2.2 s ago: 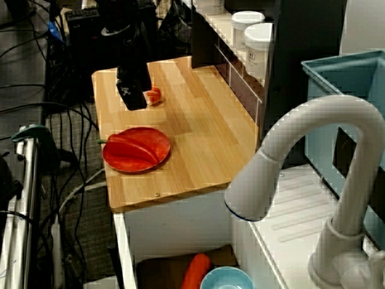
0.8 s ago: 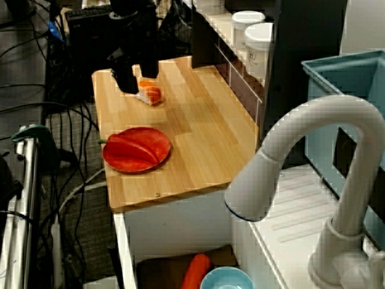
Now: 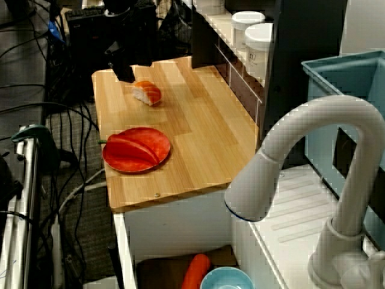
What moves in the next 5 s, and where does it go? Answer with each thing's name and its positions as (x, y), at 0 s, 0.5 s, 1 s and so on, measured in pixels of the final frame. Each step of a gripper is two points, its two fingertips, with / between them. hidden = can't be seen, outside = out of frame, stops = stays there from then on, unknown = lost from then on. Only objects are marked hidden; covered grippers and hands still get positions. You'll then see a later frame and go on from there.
salmon sushi piece: (147, 93) (147, 93) (147, 93) (148, 92) (149, 91) (152, 85) (163, 92) (178, 102) (186, 113) (188, 124) (186, 127)
black robot gripper: (127, 80)/(145, 64) (130, 87)/(147, 72) (133, 95)/(148, 79) (134, 97)/(148, 82) (137, 95)/(149, 83) (139, 91)/(152, 78) (149, 98)/(162, 84) (164, 110)/(177, 94) (173, 121)/(186, 104) (175, 132)/(187, 114) (167, 126)/(181, 106)

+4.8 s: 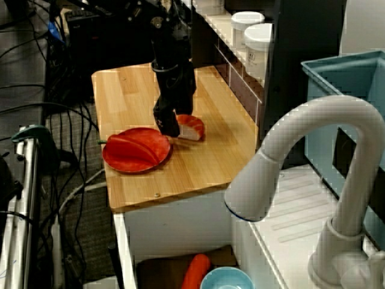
black robot gripper: (171, 135)/(185, 113) (160, 113)/(173, 94) (142, 102)/(151, 84) (124, 104)/(132, 87) (111, 113)/(121, 95) (101, 117)/(113, 99) (105, 102)/(115, 89) (109, 86)/(116, 78) (112, 87)/(120, 78) (110, 102)/(122, 87) (108, 116)/(124, 97)

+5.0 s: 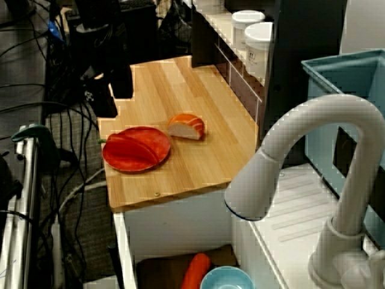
red chili pepper: (131, 148) (131, 148) (131, 148) (131, 148) (131, 148) (131, 148) (129, 148) (126, 149) (131, 126) (137, 98) (143, 69)
black robot gripper: (108, 116)/(124, 97) (115, 133)/(127, 119) (122, 144)/(128, 137) (120, 143)/(127, 131) (117, 146)/(129, 123) (122, 153)/(135, 129) (125, 160)/(136, 137) (123, 161)/(133, 141) (128, 138)/(136, 120) (135, 110)/(140, 93) (142, 81)/(145, 66)

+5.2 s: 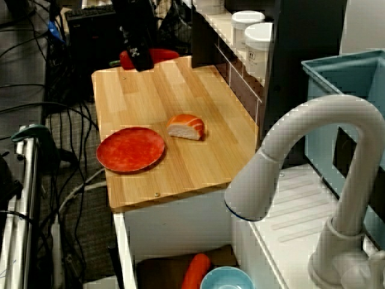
red chili pepper: (145, 58) (154, 52) (155, 51) (154, 54) (152, 67) (150, 81) (148, 96) stops
black robot gripper: (145, 69)/(146, 55) (154, 62)/(153, 48) (155, 60)/(153, 47) (154, 63)/(152, 50) (153, 71)/(150, 57) (151, 80)/(149, 64) (150, 89)/(147, 71) (151, 89)/(151, 73) (154, 94)/(157, 78) (161, 104)/(167, 87) (168, 115)/(177, 96)

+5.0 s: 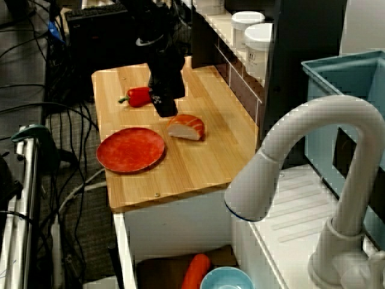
salmon sushi piece: (186, 127) (187, 126) (188, 125) (188, 124) (176, 110) (158, 84) (134, 88) (122, 108) (125, 130) (131, 140) (131, 140)
black robot gripper: (168, 115)/(177, 96) (173, 121)/(181, 103) (178, 127)/(185, 109) (181, 132)/(186, 114) (170, 117)/(175, 100) (151, 90)/(157, 74) (126, 93)/(134, 77) (112, 114)/(123, 97) (115, 138)/(127, 120) (118, 144)/(132, 126) (117, 129)/(130, 112)

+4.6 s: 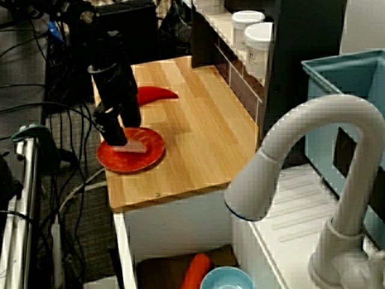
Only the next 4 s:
red chili pepper: (148, 96) (148, 96) (148, 96) (148, 96) (148, 96) (148, 96) (146, 98) (143, 95) (136, 87)
black robot gripper: (117, 144)/(132, 125) (116, 125)/(129, 109) (132, 90)/(137, 76) (142, 89)/(142, 73) (143, 95)/(141, 77) (143, 98)/(140, 81) (142, 104)/(140, 90) (138, 101)/(137, 87) (130, 94)/(130, 80)

